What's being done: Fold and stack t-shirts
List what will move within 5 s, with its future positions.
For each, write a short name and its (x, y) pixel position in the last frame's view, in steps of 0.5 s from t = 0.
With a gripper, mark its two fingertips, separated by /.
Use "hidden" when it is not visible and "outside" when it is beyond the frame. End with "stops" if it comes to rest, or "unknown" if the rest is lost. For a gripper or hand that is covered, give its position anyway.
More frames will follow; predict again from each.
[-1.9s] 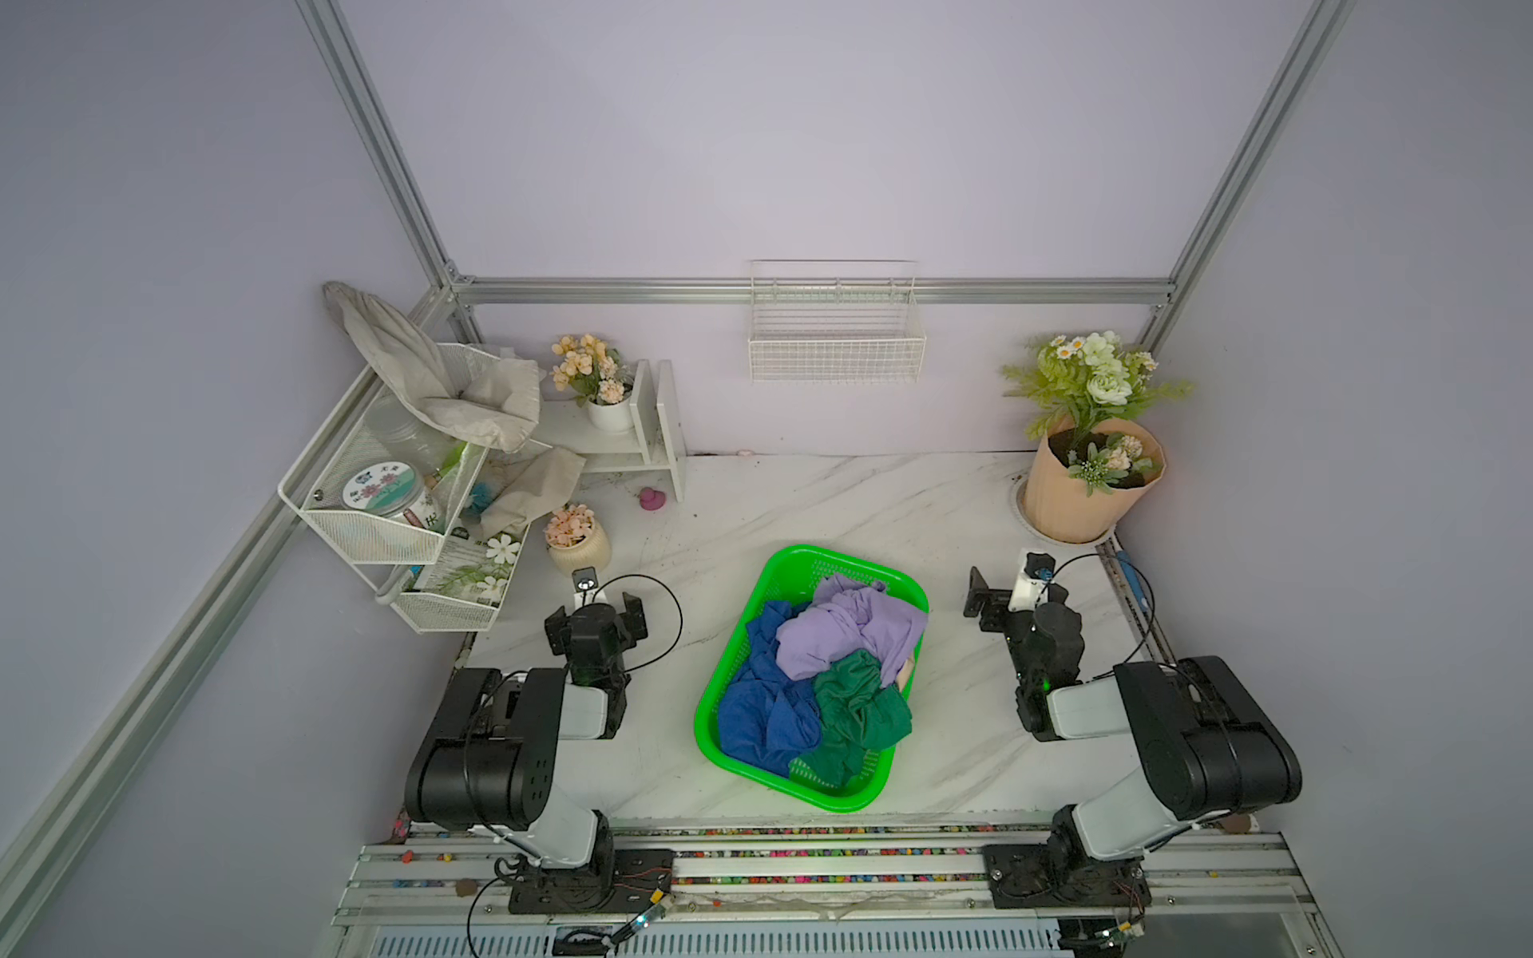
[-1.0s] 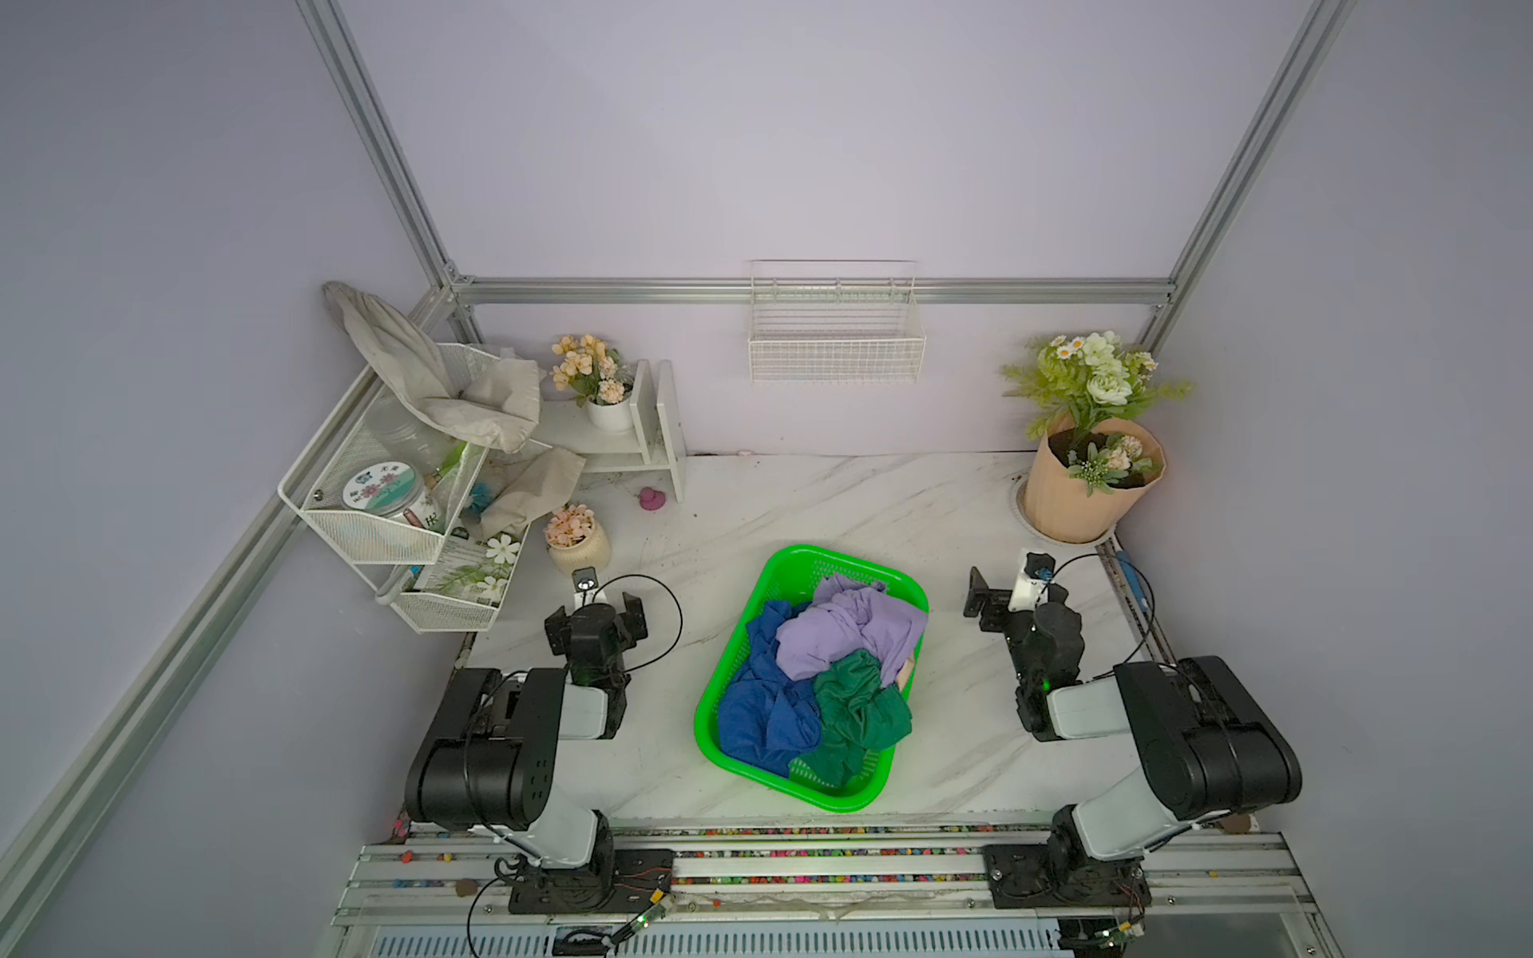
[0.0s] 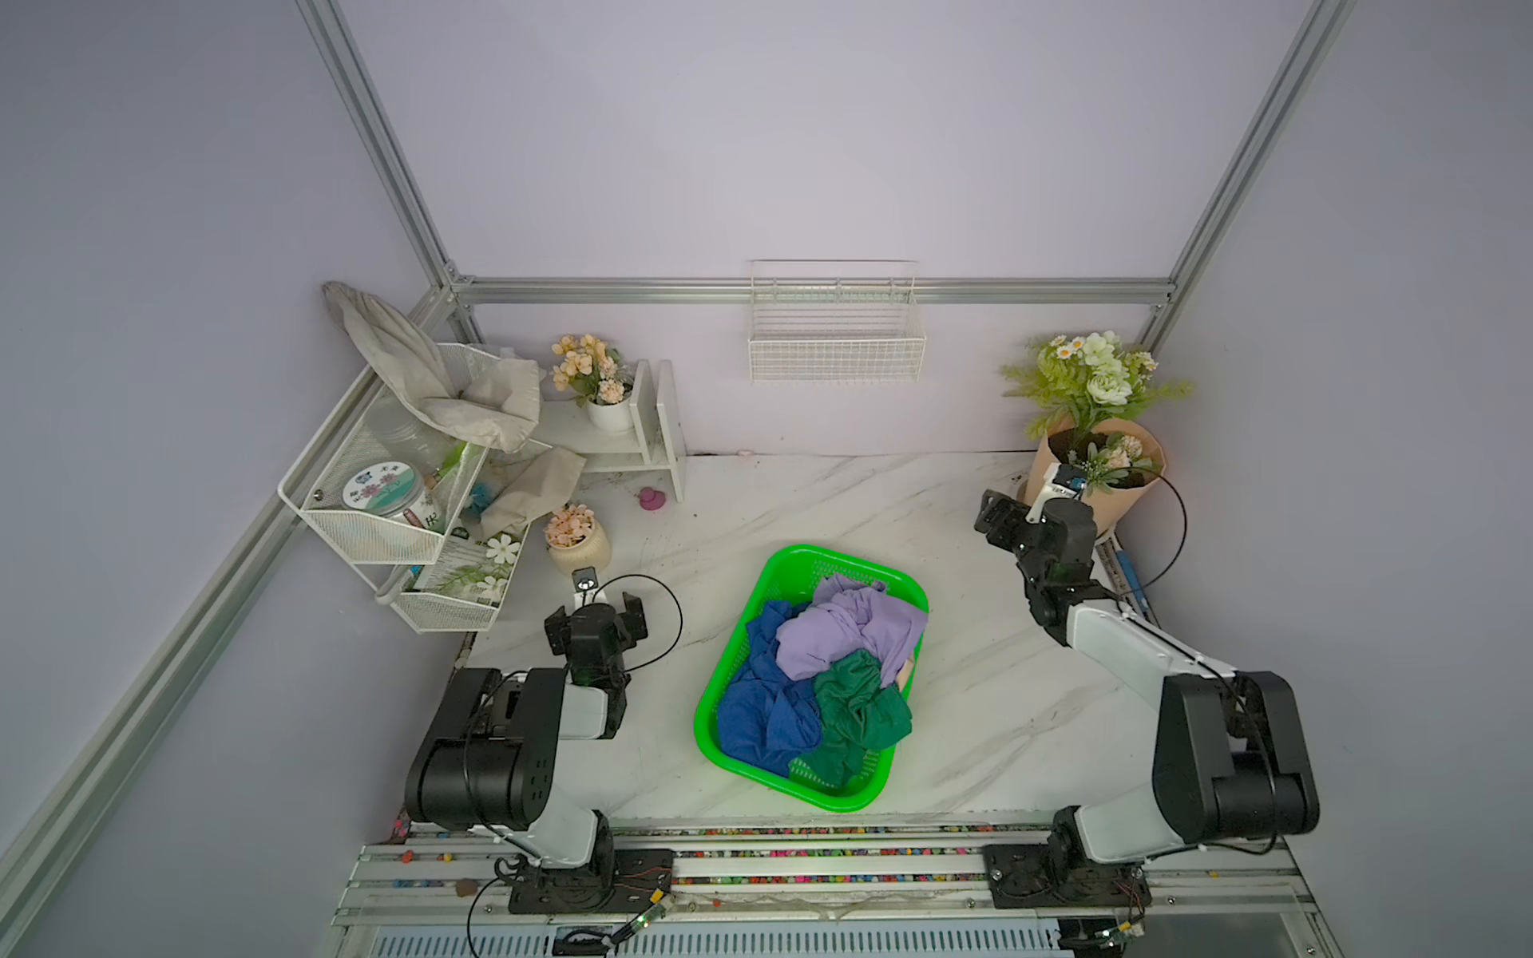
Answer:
purple t-shirt: (850, 630) (850, 630) (850, 630) (850, 630) (853, 630) (839, 581) (826, 533) (824, 515) (848, 549) (857, 573) (805, 551)
robot's left gripper: (568, 610)/(625, 597) (597, 503)/(649, 497) (721, 600)/(769, 606) (753, 599)/(807, 608) (800, 631)/(806, 632) (762, 492)/(762, 492) (762, 370)/(762, 370) (875, 447)/(875, 447) (952, 540)/(952, 540) (919, 590)/(919, 590) (822, 462)/(822, 462)
robot's right gripper: (984, 494)/(1027, 512) (970, 537)/(1015, 558) (980, 570)/(1028, 592) (976, 585)/(1026, 604) (982, 597)/(1023, 613) (995, 628)/(1000, 631) (991, 630)/(997, 633) (1000, 634)/(1005, 636) (1003, 636)/(1008, 638) (998, 639)/(1005, 641) (999, 621)/(1007, 624)

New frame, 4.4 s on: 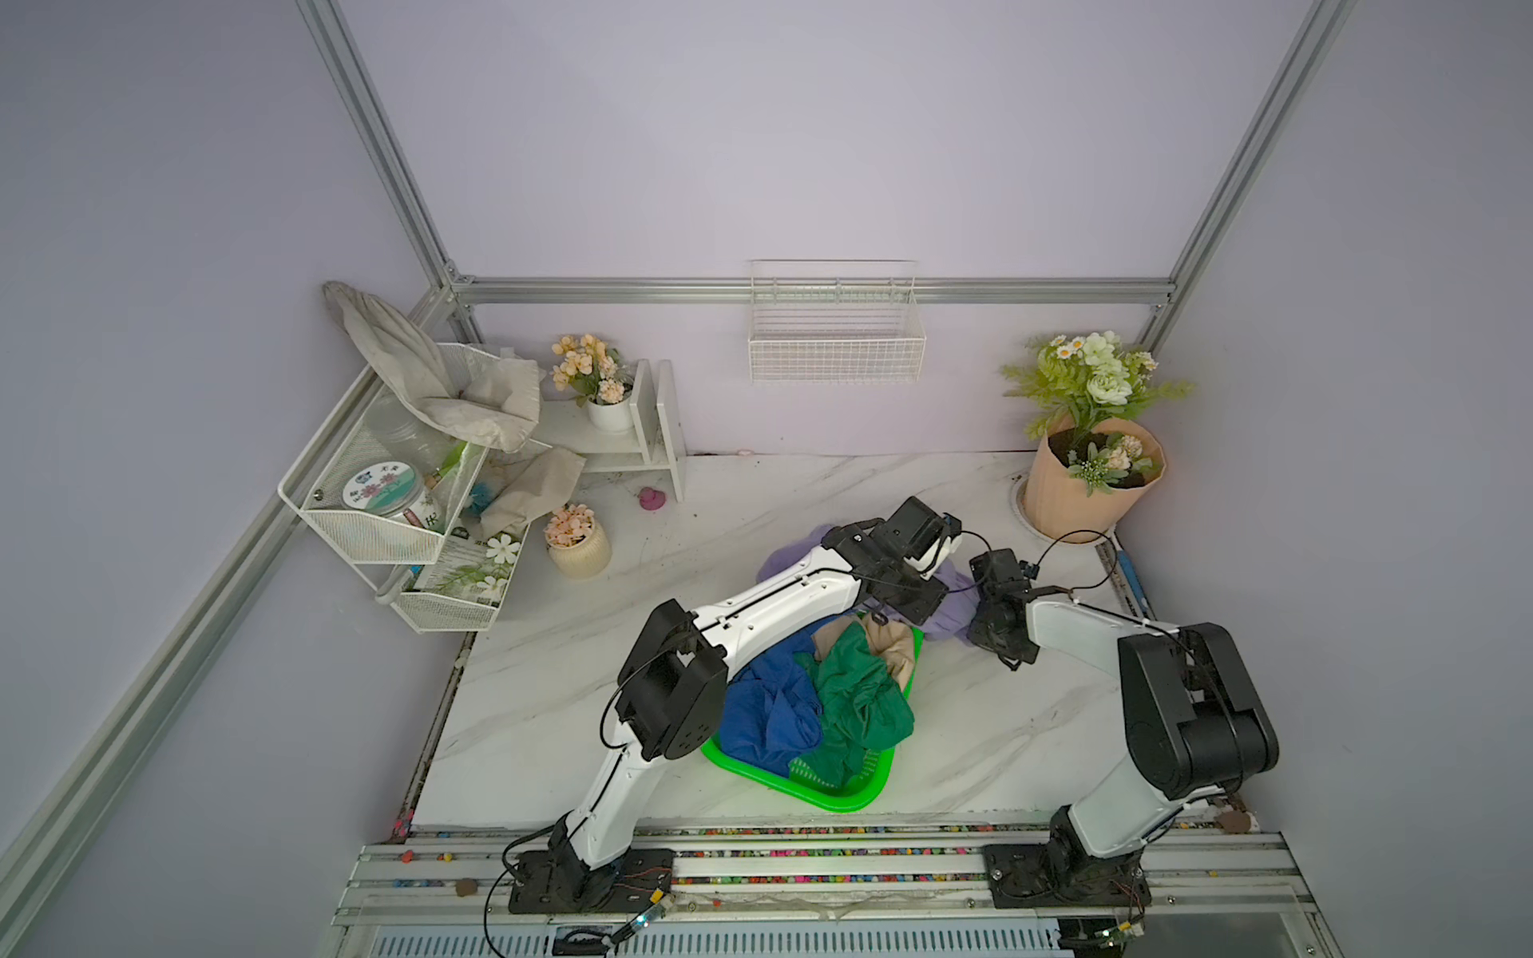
purple t-shirt: (867, 577) (815, 556) (763, 534) (711, 513) stops
green plastic basket: (812, 678) (812, 678) (812, 678) (812, 678) (812, 678) (812, 678) (812, 678) (812, 678) (856, 678) (977, 697) (1023, 714)
blue t-shirt: (774, 685) (774, 685) (774, 685) (774, 685) (774, 685) (774, 685) (774, 685) (774, 685) (814, 680) (935, 677) (984, 680)
dark green t-shirt: (858, 709) (858, 709) (858, 709) (858, 709) (858, 709) (858, 709) (858, 709) (858, 709) (895, 712) (986, 738) (1016, 757)
beige t-shirt: (872, 647) (872, 647) (872, 647) (872, 647) (872, 647) (872, 647) (872, 647) (872, 648) (919, 655) (1048, 705) (1097, 740)
robot's left gripper: (927, 599)/(927, 599) (844, 467)/(844, 467) (794, 446)/(794, 446) (679, 442)/(679, 442) (726, 464)/(747, 458) (791, 530)/(801, 532) (765, 568)/(765, 568) (747, 559)/(747, 559) stops
robot's right gripper: (998, 639)/(1005, 641) (997, 628)/(1004, 631) (1004, 627)/(1011, 630) (1008, 634)/(1015, 637) (998, 633)/(1023, 644) (1001, 632)/(1016, 638) (949, 551)/(950, 552) (867, 617)/(868, 617) (902, 628)/(904, 628) (1111, 712)/(1112, 713) (991, 601)/(993, 602)

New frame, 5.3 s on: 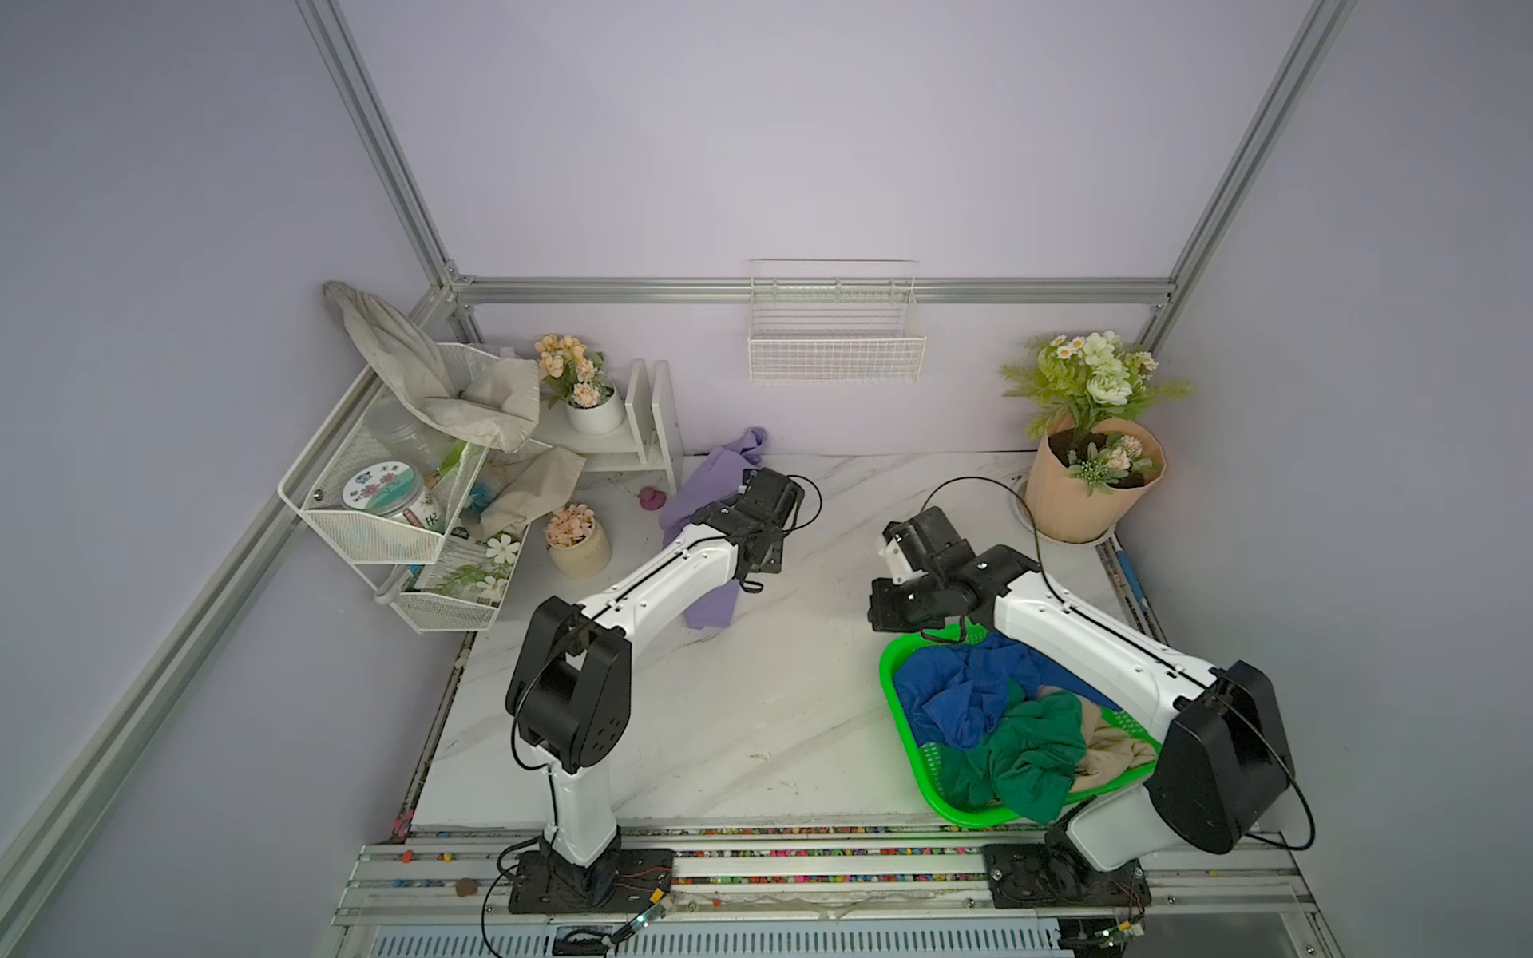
green plastic basket: (1023, 714) (1074, 704) (1125, 694) (1114, 673) (1114, 675) (1106, 672) (1106, 626) (1093, 625) (1086, 627) (1039, 637) (1021, 629)
blue t-shirt: (984, 680) (1032, 675) (1080, 669) (1079, 642) (1084, 644) (1089, 640) (1111, 609) (1107, 603) (1102, 598) (1058, 612) (1041, 606)
dark green t-shirt: (1016, 757) (1046, 746) (1077, 735) (1069, 695) (1070, 699) (1053, 692) (1066, 638) (1053, 633) (1047, 633) (1006, 636) (986, 623)
beige t-shirt: (1097, 740) (1136, 741) (1175, 742) (1161, 724) (1154, 725) (1135, 722) (1146, 677) (1119, 677) (1108, 680) (1059, 694) (1030, 683)
robot's right gripper: (870, 618)/(871, 618) (870, 701)/(872, 700) (960, 697)/(962, 697) (972, 565)/(974, 565) (1001, 583)/(1003, 583) (985, 669)/(987, 669) (1025, 586)/(1027, 587) (1023, 589)/(1024, 590) (1111, 651)/(1113, 652) (1041, 698)/(1042, 699) (940, 567)/(942, 568)

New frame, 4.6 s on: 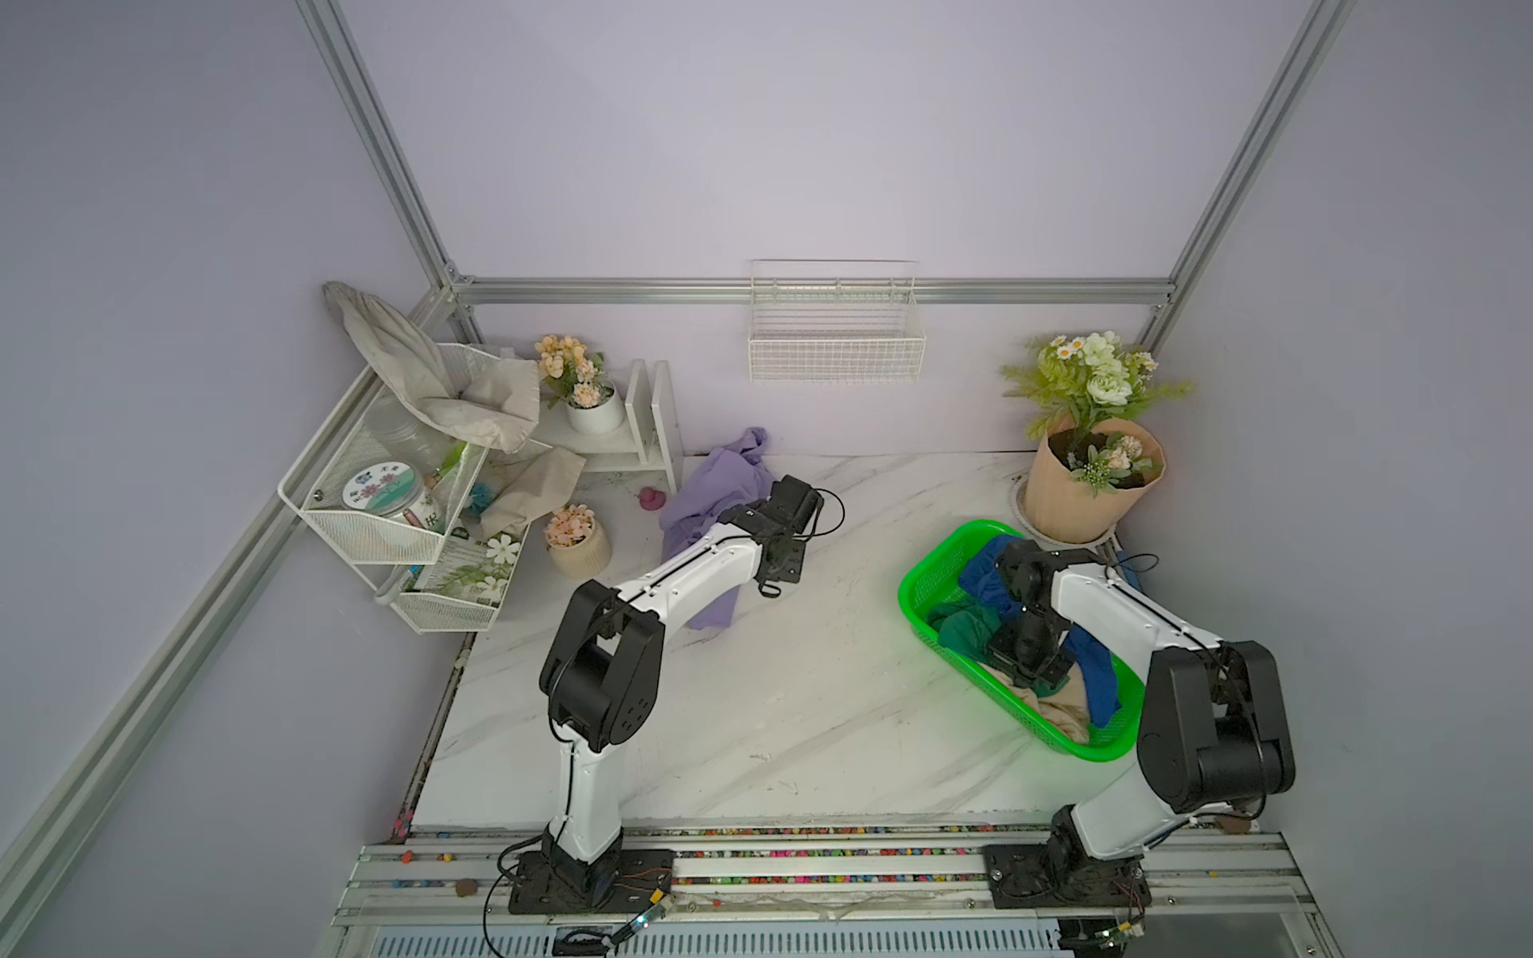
green plastic basket: (1028, 639) (1020, 626) (1012, 614) (1054, 623) (1091, 634) (1100, 637) (1124, 645) (1150, 654) stops
blue t-shirt: (1047, 616) (1040, 604) (1033, 592) (1079, 601) (1115, 616) (1122, 626) (1144, 639) (1169, 651) stops
dark green t-shirt: (996, 637) (983, 619) (971, 601) (1010, 597) (1051, 608) (1069, 622) (1091, 634) (1111, 644) stops
beige t-shirt: (1047, 697) (1026, 680) (1005, 663) (1022, 668) (1047, 677) (1059, 680) (1084, 689) (1111, 699) stops
robot's left gripper: (770, 562)/(770, 562) (771, 553)/(771, 553) (775, 556)/(775, 556) (779, 562)/(779, 562) (779, 561)/(779, 561) (781, 569)/(781, 569) (782, 572)/(782, 572) (731, 563)/(741, 564) (691, 638)/(711, 637) (691, 631)/(706, 629) (698, 578)/(698, 578)
robot's right gripper: (1015, 688)/(1016, 689) (914, 568)/(916, 569) (841, 579)/(842, 580) (920, 536)/(922, 537) (997, 588)/(999, 588) (978, 672)/(980, 673) (1062, 693)/(1064, 694) (970, 637)/(987, 646) (929, 638)/(975, 653) stops

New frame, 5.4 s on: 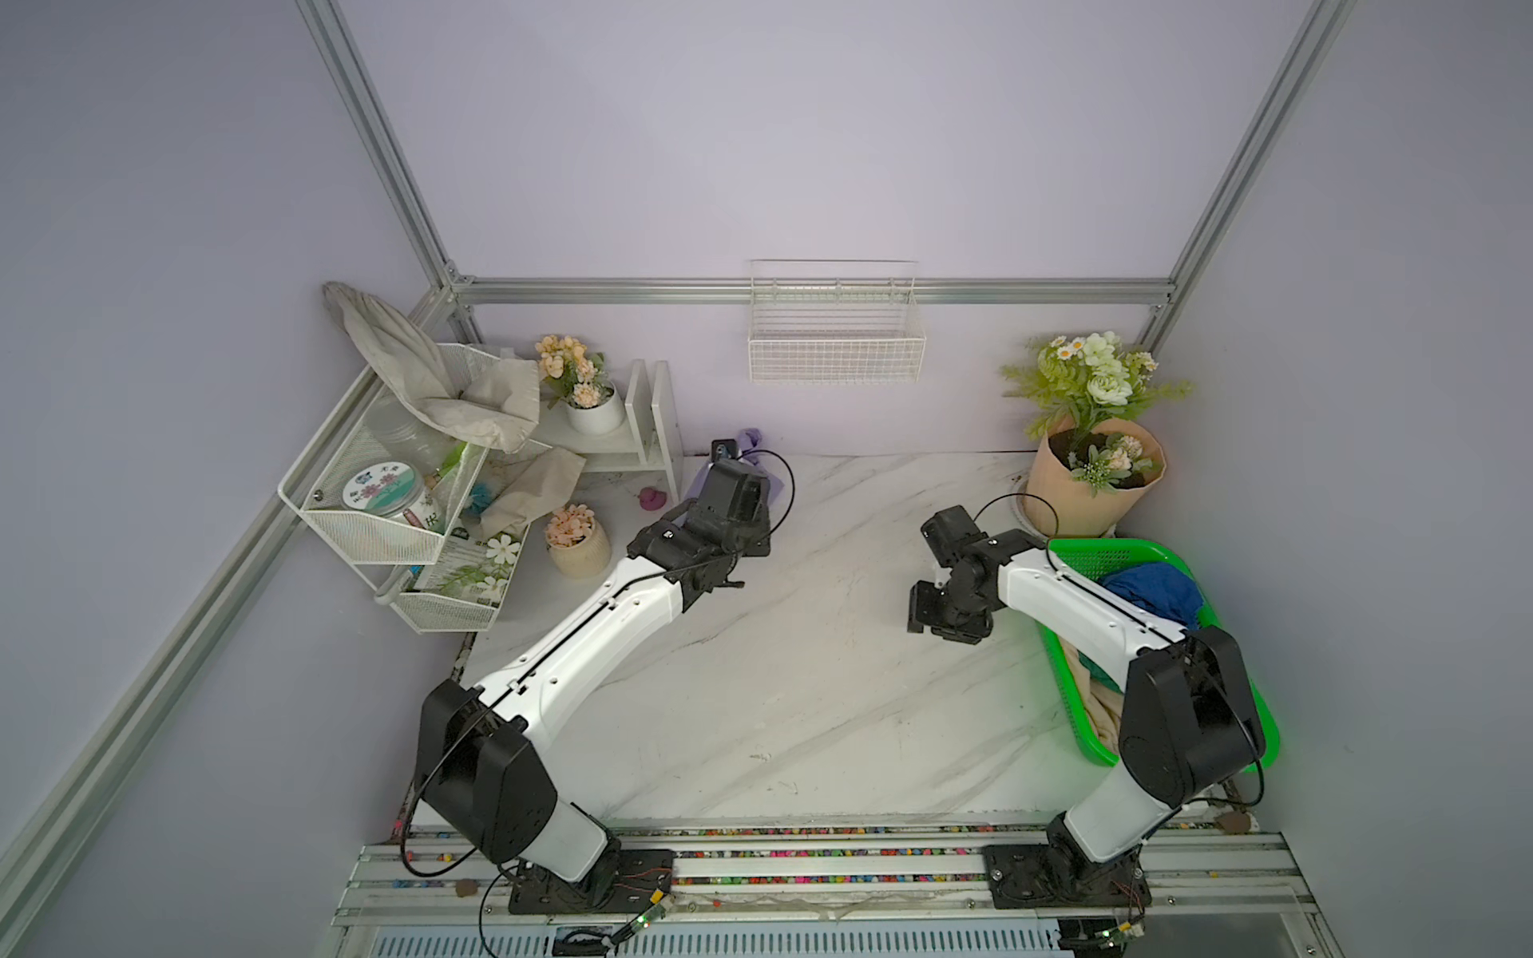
purple t-shirt: (721, 501) (806, 601) (776, 647) (714, 671) (716, 672) (751, 661) (809, 633) (808, 634) (807, 635) (807, 626) (814, 588)
robot's left gripper: (741, 516)/(741, 516) (823, 450)/(823, 450) (667, 432)/(667, 432) (632, 530)/(632, 530) (654, 538)/(654, 538) (663, 541)/(663, 541) (668, 545)/(668, 545) (673, 549)/(673, 549) (678, 552)/(678, 552) (676, 551)/(676, 551) (647, 499)/(647, 499)
robot's right gripper: (908, 629)/(941, 636) (859, 613)/(891, 619) (852, 615)/(884, 620) (839, 636)/(871, 639) (834, 711)/(852, 708) (866, 648)/(868, 647) (950, 602)/(959, 599) (912, 672)/(941, 669) (897, 708)/(925, 704) (894, 683)/(896, 682) (927, 462)/(930, 462)

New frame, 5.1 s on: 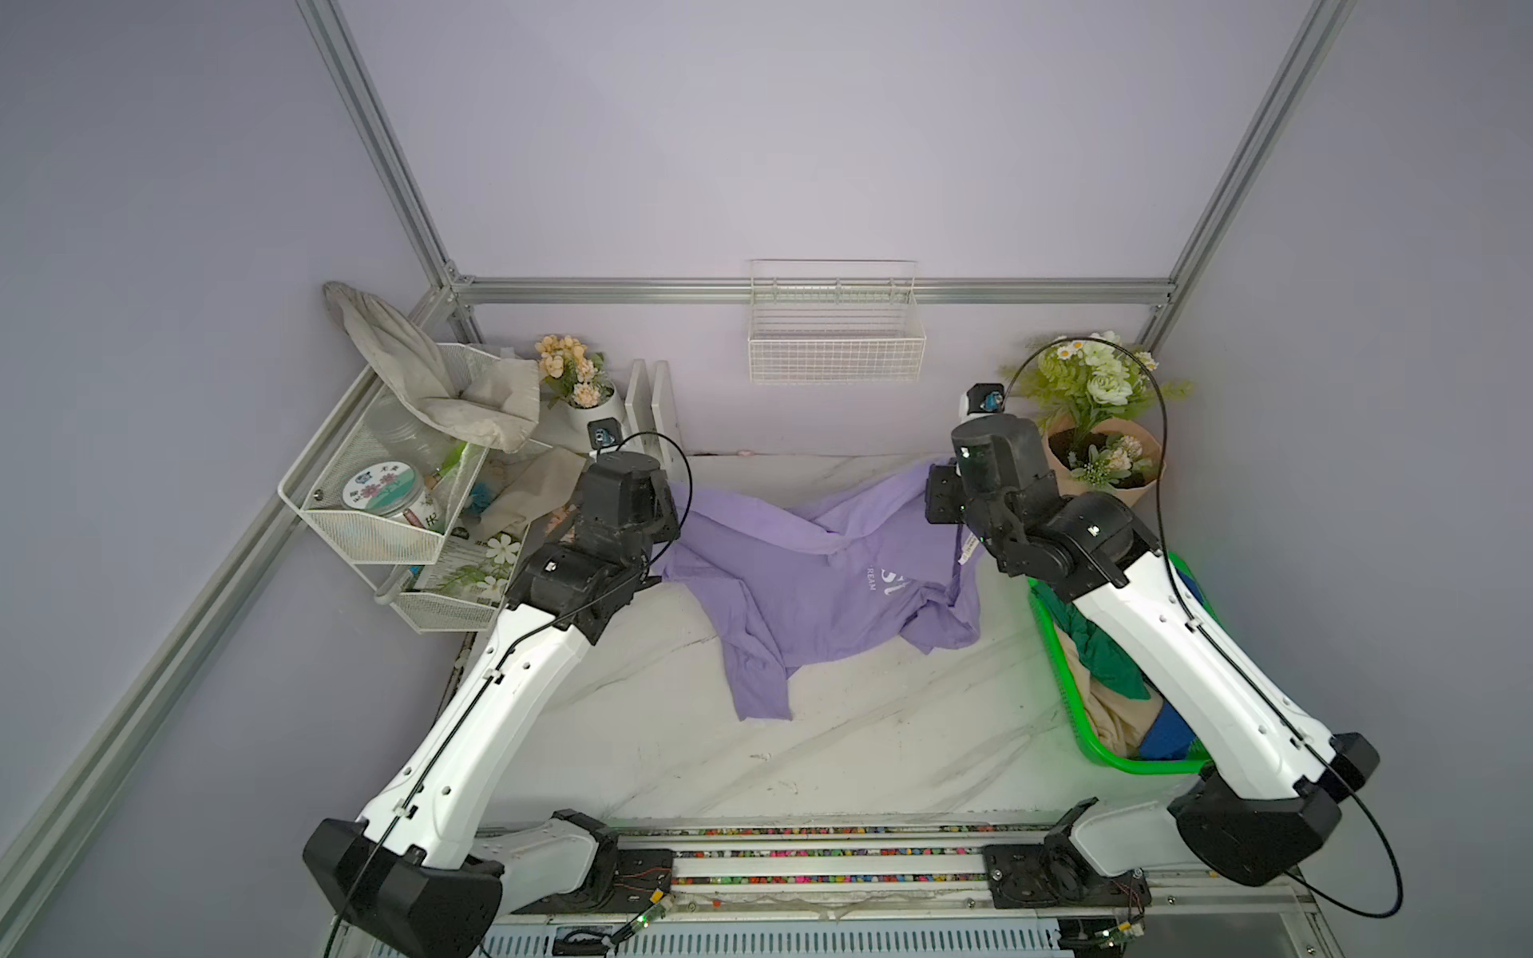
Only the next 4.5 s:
purple t-shirt: (817, 575) (838, 513) (831, 558) (824, 604) (827, 614) (825, 602) stops
robot's left gripper: (638, 491)/(638, 491) (547, 424)/(547, 424) (565, 416)/(565, 416) (633, 486)/(633, 486) (661, 512)/(661, 512) (658, 480)/(669, 478) (649, 480)/(678, 473) (623, 637)/(658, 617) (628, 724)/(663, 700) (643, 720)/(673, 694)
robot's right gripper: (948, 470)/(951, 470) (1131, 437)/(1133, 437) (1098, 449)/(1101, 449) (1014, 532)/(1017, 533) (999, 503)/(1002, 504) (961, 465)/(980, 472) (965, 475)/(1006, 490) (958, 548)/(1003, 564) (937, 576)/(983, 590) (930, 588)/(974, 602)

